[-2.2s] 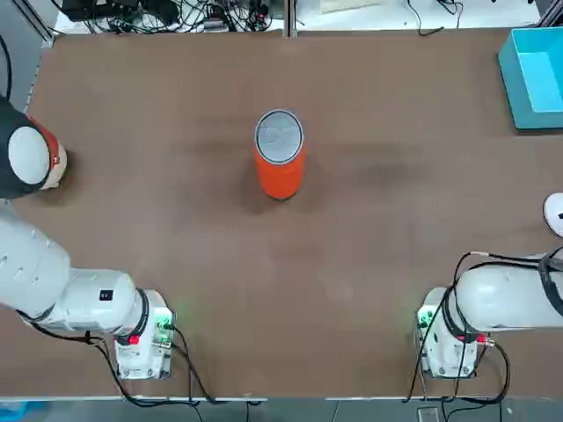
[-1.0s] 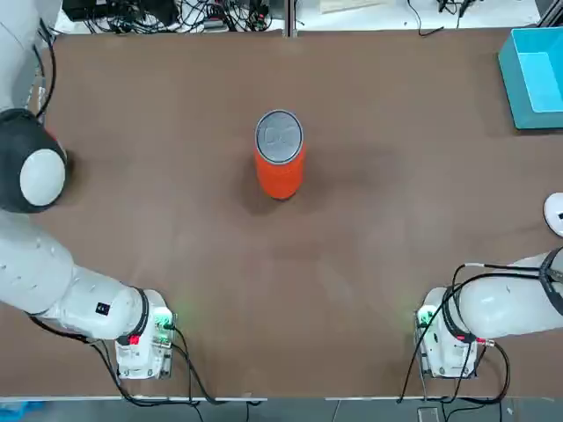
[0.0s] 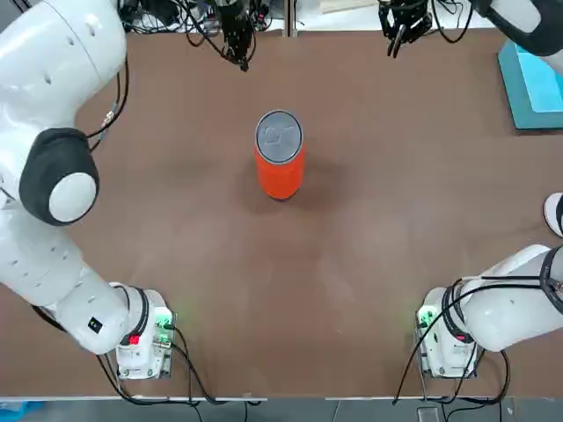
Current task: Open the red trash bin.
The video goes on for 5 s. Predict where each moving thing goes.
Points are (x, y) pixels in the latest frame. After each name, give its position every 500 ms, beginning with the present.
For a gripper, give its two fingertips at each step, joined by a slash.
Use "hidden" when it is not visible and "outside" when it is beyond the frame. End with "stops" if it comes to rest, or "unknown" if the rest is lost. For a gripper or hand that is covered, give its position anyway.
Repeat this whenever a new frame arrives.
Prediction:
left gripper: (244, 70)/(246, 69) (252, 95)/(255, 94) (257, 117)/(260, 116) (253, 122)/(256, 121) (253, 127)/(257, 126) (253, 131)/(257, 130) stops
right gripper: (388, 56)/(394, 57) (367, 79)/(372, 80) (349, 100)/(352, 100) (343, 106)/(346, 106) (337, 114)/(340, 114) (333, 119)/(335, 119) (324, 126)/(327, 126) (315, 134)/(318, 134) (302, 141)/(304, 141) (293, 145)/(296, 145) (292, 144)/(294, 144)

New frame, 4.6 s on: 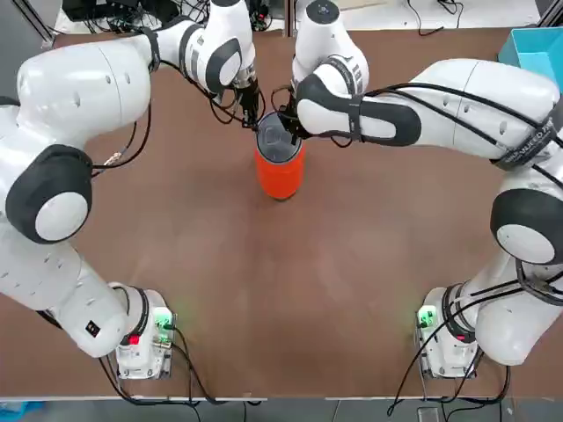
grey trash bin lid: (279, 136) (279, 136) (279, 136) (279, 137) (279, 137) (279, 137) (279, 137) (278, 134) (272, 128) stops
left gripper: (253, 132)/(257, 131) (253, 132)/(257, 131) (253, 132)/(257, 131) (253, 132)/(257, 131) (253, 132)/(257, 131) (254, 131)/(257, 130) (254, 130)/(258, 129) (254, 128)/(257, 127) (246, 121)/(249, 120) (220, 112)/(223, 111) (169, 82)/(173, 82)
right gripper: (292, 145)/(295, 145) (292, 144)/(294, 144) (291, 142)/(294, 142) (292, 142)/(294, 142) (292, 141)/(295, 141) (292, 141)/(295, 141) (291, 140)/(294, 140) (293, 130)/(296, 130) (311, 94)/(313, 94) (341, 54)/(344, 54) (404, 23)/(406, 23)

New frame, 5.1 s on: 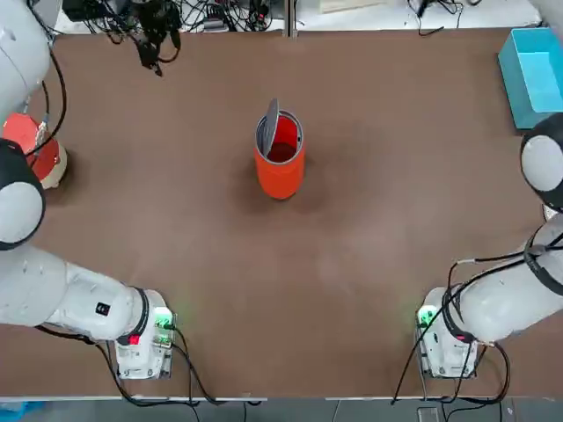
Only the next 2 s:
left gripper: (158, 76)/(162, 75) (98, 40)/(100, 39) outside outside outside

